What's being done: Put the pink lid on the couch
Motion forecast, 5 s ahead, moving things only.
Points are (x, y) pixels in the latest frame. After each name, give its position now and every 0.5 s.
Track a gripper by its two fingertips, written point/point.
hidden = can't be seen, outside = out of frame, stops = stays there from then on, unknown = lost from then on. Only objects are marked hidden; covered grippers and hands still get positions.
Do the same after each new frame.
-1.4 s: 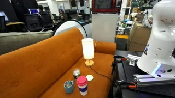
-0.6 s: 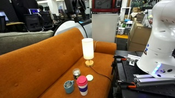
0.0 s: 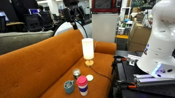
gripper: (83, 25)/(76, 29) (83, 25)/(76, 29) (83, 27)/(76, 32) (81, 45)/(70, 51) (81, 49)/(70, 55) (85, 58)/(74, 64) (86, 70)/(76, 76) (86, 71)/(76, 77) (87, 76)/(78, 82) (86, 80)/(77, 86) (85, 79)/(77, 85)

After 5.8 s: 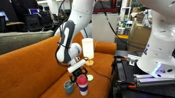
pink lid: (82, 80) (82, 80) (82, 81) (81, 81) (81, 81) (82, 79) (80, 75) (71, 79) (66, 87) (68, 94) (71, 97)
gripper: (87, 78)/(78, 85) (86, 77)/(78, 83) (87, 77)/(79, 83) (86, 78)/(78, 84) (85, 78)/(77, 83) (86, 76)/(79, 82) (85, 71)/(78, 77) (74, 73)/(68, 81) (68, 82)/(65, 91) (69, 89)/outside (73, 92)/outside

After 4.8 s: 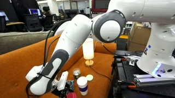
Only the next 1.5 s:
pink lid: (71, 97) (72, 97) (75, 97) (76, 97)
gripper: (72, 92)/outside (73, 92)/outside (72, 88)/outside (72, 88)/outside

